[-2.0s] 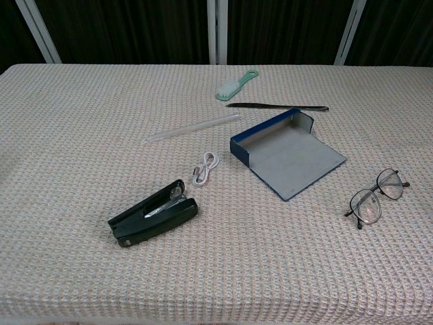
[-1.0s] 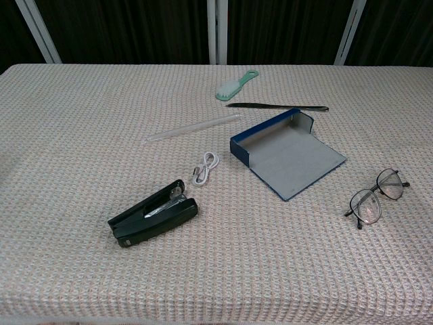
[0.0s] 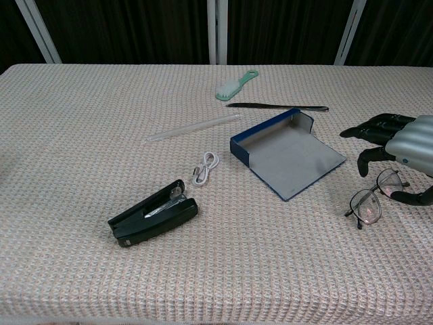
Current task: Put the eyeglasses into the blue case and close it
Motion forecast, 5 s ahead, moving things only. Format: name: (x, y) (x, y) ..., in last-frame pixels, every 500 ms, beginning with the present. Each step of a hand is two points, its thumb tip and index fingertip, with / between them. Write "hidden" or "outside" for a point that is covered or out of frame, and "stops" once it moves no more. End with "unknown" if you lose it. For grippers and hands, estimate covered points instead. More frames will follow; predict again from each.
round wire-frame eyeglasses: (377, 196) (377, 196) (380, 196) (360, 181) (315, 154) (289, 144) (282, 143) (280, 146) stops
right robot hand: (392, 195)/(363, 175) (380, 194)/(363, 184) (380, 192)/(374, 188) (363, 177)/(358, 173) (317, 151)/(313, 147) (292, 142)/(288, 139) (283, 139)/(279, 136) (285, 136)/(271, 127) (308, 141)/(278, 120) (330, 150)/(301, 139) (323, 147)/(295, 137)

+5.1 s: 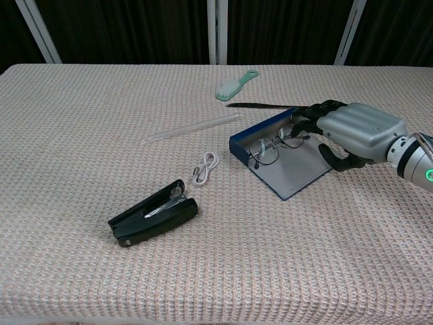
round wire-frame eyeglasses: (277, 145) (269, 141) (269, 141) (268, 141) (266, 138) (258, 133) (253, 129) (255, 131) (261, 137) hidden hidden
blue eyeglass case: (286, 152) (286, 152) (286, 152) (286, 152) (282, 150) (273, 143) (266, 135) (265, 134) (276, 141) (290, 147) (283, 156)
right robot hand: (321, 146)/(293, 136) (312, 144)/(286, 133) (327, 154)/(296, 139) (337, 181)/(293, 131) (317, 176)/(278, 138) (306, 168)/(279, 147) (298, 152)/(286, 145) (293, 136)/(286, 137) (298, 128)/(292, 131) (304, 121)/(299, 127) (286, 131)/(283, 131)

